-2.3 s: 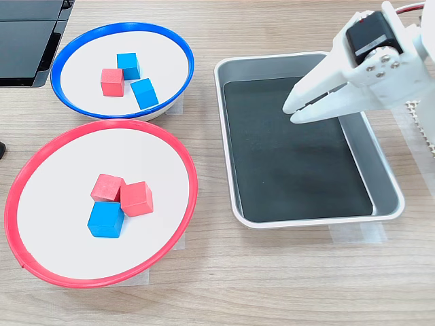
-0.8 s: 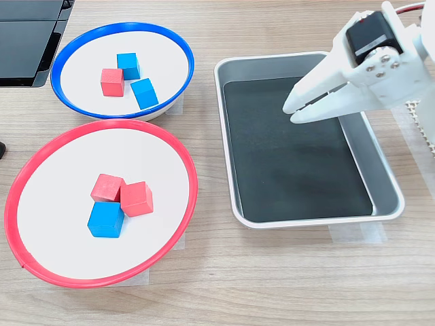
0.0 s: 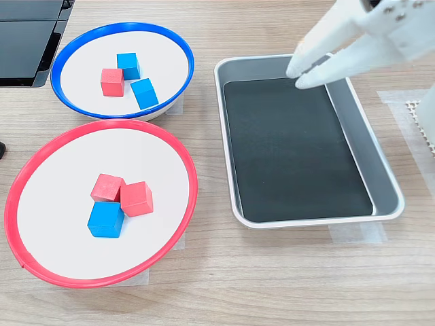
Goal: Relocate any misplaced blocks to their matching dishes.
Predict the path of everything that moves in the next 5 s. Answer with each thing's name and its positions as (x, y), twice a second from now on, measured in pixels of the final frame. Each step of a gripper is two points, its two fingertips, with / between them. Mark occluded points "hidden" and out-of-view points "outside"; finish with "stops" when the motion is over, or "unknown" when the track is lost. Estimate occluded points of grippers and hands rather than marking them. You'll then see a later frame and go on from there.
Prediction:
blue cube: (106, 219) (106, 219) (106, 219) (106, 219) (106, 219) (106, 219) (106, 219) (103, 219) (105, 219) (107, 218) (115, 215)
gripper: (295, 83)/(295, 82) (187, 78)/(187, 77) (124, 122)/(130, 111) (119, 196)/(128, 176) (116, 215)/(125, 192) (125, 231)/(133, 206) (121, 224)/(131, 199) (116, 232)/(126, 207) (115, 240)/(120, 227) (118, 243)/(123, 230) (120, 238)/(120, 236)

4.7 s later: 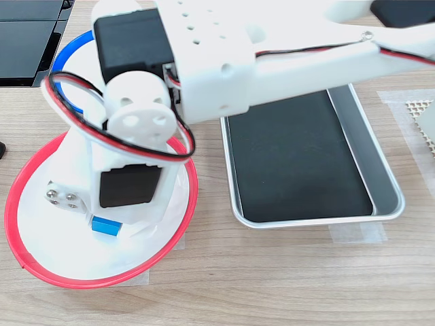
blue cube: (108, 218) (120, 213) (68, 156) (95, 64) (101, 86) (107, 107) (120, 97) stops
gripper: (118, 241)/(122, 232) (124, 235)/(125, 234) (75, 194)/(75, 193) (98, 97)/(98, 97) (106, 105)/(106, 104) (115, 125)/(115, 117) (121, 108)/(121, 94) (124, 74)/(123, 60) (118, 85)/(117, 72) (127, 87)/(125, 73) (127, 95)/(125, 80)

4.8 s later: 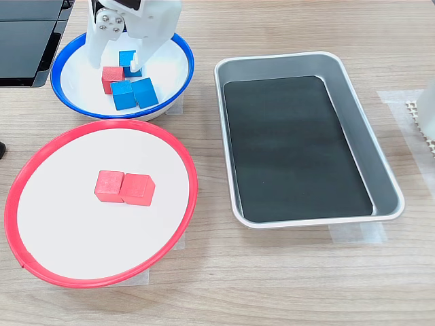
red cube: (113, 80) (113, 80) (113, 80) (111, 80) (111, 81) (112, 80) (114, 78) (90, 64) (93, 161) (102, 217) (115, 215)
gripper: (127, 87)/(125, 73) (126, 102)/(125, 87) (125, 105)/(124, 94) (122, 98)/(121, 85) (122, 94)/(121, 81) (121, 100)/(119, 88) (120, 99)/(120, 98) (97, 87)/(97, 86) (83, 168)/(82, 167) (116, 230)/(115, 229) (127, 219)/(122, 212)

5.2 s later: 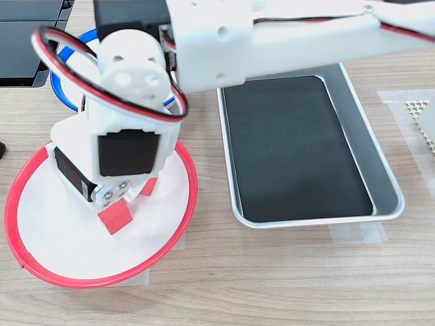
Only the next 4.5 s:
gripper: (128, 219)/(117, 205) (106, 180)/(95, 165) (174, 98)/(174, 98) (233, 68)/(233, 68) (281, 89)/(281, 89) (297, 107)/(297, 107) (298, 114)/(298, 114) stops

